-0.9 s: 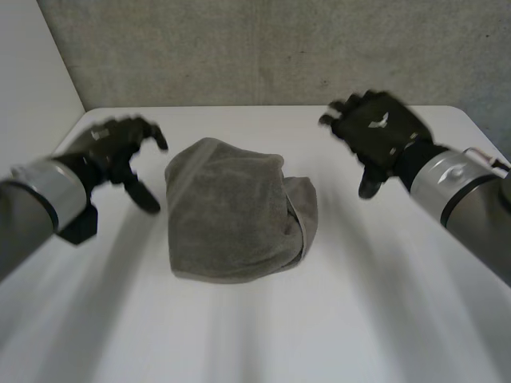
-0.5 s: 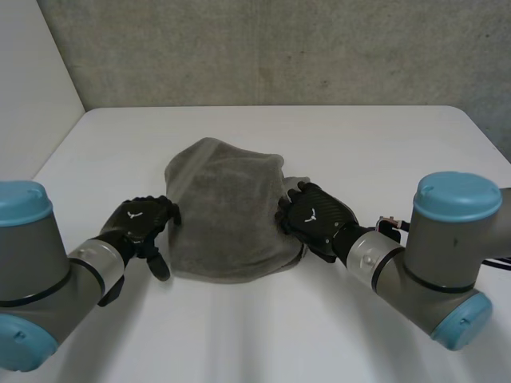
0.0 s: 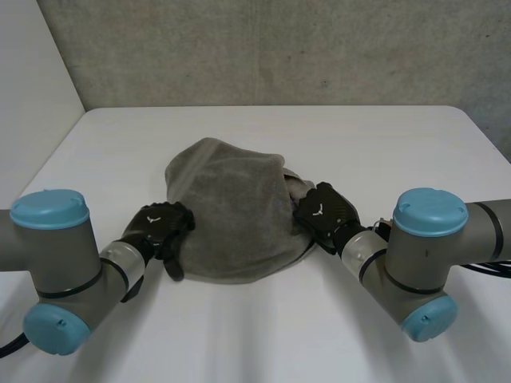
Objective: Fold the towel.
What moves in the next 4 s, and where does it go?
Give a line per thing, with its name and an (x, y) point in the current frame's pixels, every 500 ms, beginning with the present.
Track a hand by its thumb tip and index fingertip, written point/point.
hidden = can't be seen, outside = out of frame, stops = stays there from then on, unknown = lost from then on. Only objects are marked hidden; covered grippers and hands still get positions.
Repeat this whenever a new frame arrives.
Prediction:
gray towel: (236, 212) (238, 205) (217, 210) (189, 218) (180, 225) (221, 237) (246, 244) (244, 243) (241, 242)
left robot hand: (178, 278)/(192, 227) (188, 253)/(196, 227) (164, 252)/(175, 232) (131, 258)/(146, 238) (110, 263)/(129, 242) (121, 262)/(139, 241) (133, 265)/(149, 243) (141, 269)/(154, 248) (141, 270)/(154, 248)
right robot hand: (330, 251)/(296, 219) (338, 229)/(312, 197) (318, 232)/(290, 192) (292, 240)/(259, 191) (280, 243)/(247, 190) (351, 263)/(309, 208) (375, 266)/(334, 212) (339, 253)/(311, 214) (328, 253)/(305, 231)

